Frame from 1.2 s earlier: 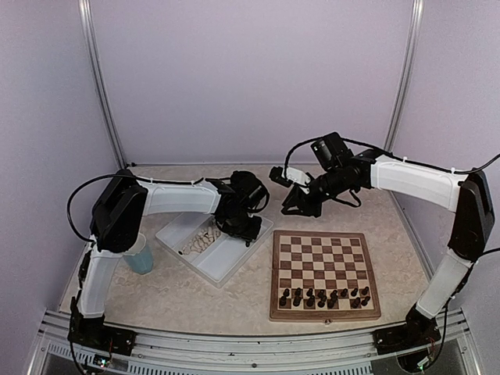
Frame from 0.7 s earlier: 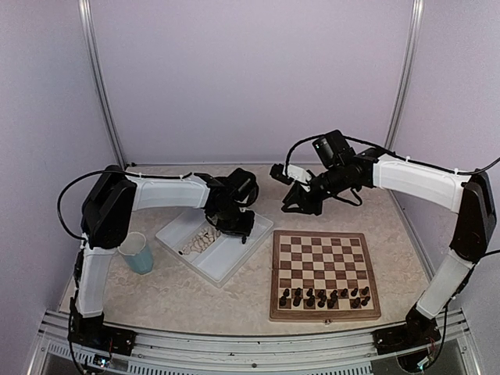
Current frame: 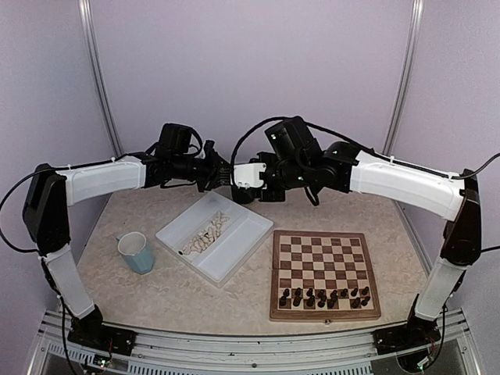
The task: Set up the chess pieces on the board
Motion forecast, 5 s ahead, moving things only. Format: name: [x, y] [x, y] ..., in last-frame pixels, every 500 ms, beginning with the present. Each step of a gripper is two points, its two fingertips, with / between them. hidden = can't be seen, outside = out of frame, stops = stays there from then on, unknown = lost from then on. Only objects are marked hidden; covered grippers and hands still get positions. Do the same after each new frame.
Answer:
black chess piece: hidden hidden hidden hidden [278, 205] [312, 247] [335, 279] [349, 300] [347, 301] stops
robot's left gripper: [237, 176]/[239, 173] [241, 177]/[243, 173] [244, 176]/[245, 171] [234, 180]/[239, 165] [206, 158]/[227, 146] [207, 171]/[234, 181] [196, 170]/[223, 181] [183, 167]/[209, 171] [185, 171]/[210, 174] [187, 173]/[212, 176] [188, 174]/[212, 177]
robot's right gripper: [246, 190]/[246, 174] [241, 190]/[240, 175] [242, 180]/[241, 175] [242, 178]/[242, 175] [281, 202]/[281, 200] [336, 262]/[335, 259] [348, 288]/[347, 286] [352, 298]/[351, 296] [348, 300]/[347, 298] stops

